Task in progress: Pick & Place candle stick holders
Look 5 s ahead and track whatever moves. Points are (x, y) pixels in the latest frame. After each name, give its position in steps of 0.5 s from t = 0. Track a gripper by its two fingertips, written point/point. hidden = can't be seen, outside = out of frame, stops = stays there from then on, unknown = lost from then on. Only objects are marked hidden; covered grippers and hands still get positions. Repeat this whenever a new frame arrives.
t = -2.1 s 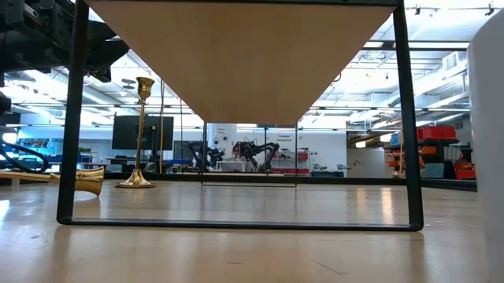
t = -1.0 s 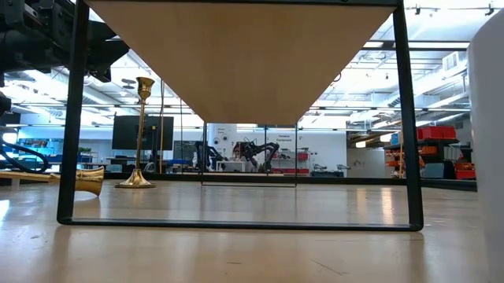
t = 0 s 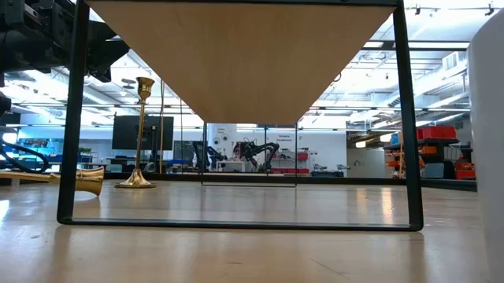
robot's left gripper: (130, 46)/(118, 33) (131, 46)/(119, 34) (136, 82)/(132, 73) (129, 108)/(127, 102) (124, 117)/(124, 112) (139, 118)/(140, 114) (145, 122)/(146, 121) (147, 119)/(147, 119) (148, 118)/(148, 118) (152, 87)/(152, 87) outside
robot's right gripper: outside outside outside/(378, 13) outside/(378, 12) outside/(378, 12) outside/(377, 11) outside/(377, 10) outside/(377, 10) outside/(376, 10) outside/(376, 9) outside/(354, 7)

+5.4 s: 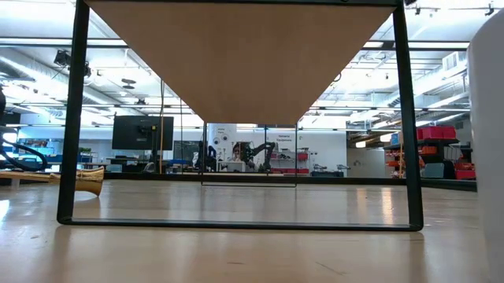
robot's left gripper: outside outside outside outside outside outside outside outside (186, 45)/(185, 36) (185, 58)/(184, 49) (185, 58)/(184, 49)
robot's right gripper: outside outside outside outside outside outside outside outside (284, 29)/(284, 29) (278, 48)/(278, 48) (275, 64)/(275, 65)

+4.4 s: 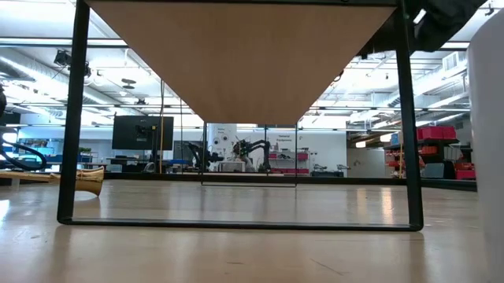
robot's left gripper: (185, 59)/(184, 51) (185, 58)/(184, 49) (185, 58)/(184, 49) (185, 58)/(184, 49) (185, 58)/(184, 49) (185, 58)/(184, 49) (184, 58)/(183, 48) (184, 59)/(182, 49) (169, 68)/(165, 57) (93, 88)/(91, 71) (5, 117)/(3, 105)
robot's right gripper: (280, 46)/(280, 46) (275, 63)/(276, 63) (273, 69)/(273, 69) (271, 68)/(272, 69) (271, 73)/(273, 75) (270, 71)/(274, 75) (273, 60)/(280, 69) (295, 35)/(297, 48) outside/(312, 2) outside/(316, 12) outside/(316, 13)

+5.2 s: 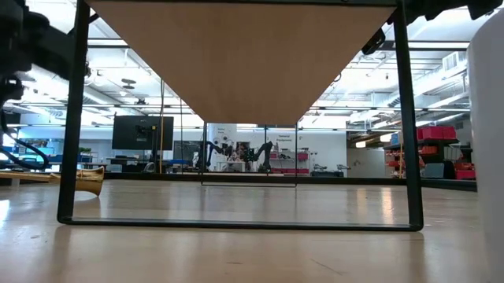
brass candlestick holder: (52, 180) (52, 180) (52, 180) (52, 179) (56, 163) (74, 118) (98, 62) hidden hidden hidden hidden
robot's left gripper: outside outside outside outside outside (59, 107)/(59, 107) (127, 47)/(127, 47) (148, 63)/(148, 63) (200, 63)/(200, 63) (212, 47)/(212, 47) (215, 57)/(215, 57)
robot's right gripper: outside/(316, 12) outside/(317, 13) outside/(316, 13) outside/(317, 13) outside/(317, 13) outside/(317, 14) outside/(317, 14) outside/(308, 10) outside outside outside/(305, 4)

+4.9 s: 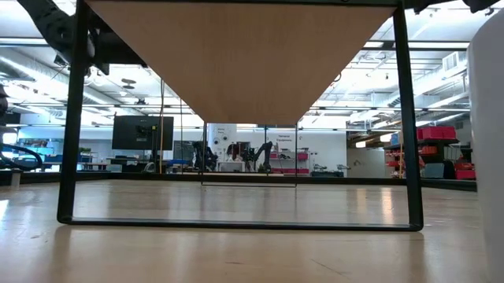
robot's left gripper: (214, 52)/(214, 52) (222, 70)/(222, 70) (228, 83)/(228, 82) (232, 86)/(233, 85) (231, 84)/(232, 83) (224, 82)/(226, 79) (202, 74)/(201, 68) (147, 25)/(130, 6) outside outside outside
robot's right gripper: outside/(305, 1) outside/(305, 6) outside/(305, 7) outside/(306, 9) outside/(307, 13) outside/(307, 14) outside/(307, 14) outside/(307, 15) (312, 1)/(308, 18) (313, 5)/(310, 24) (313, 5)/(310, 24)

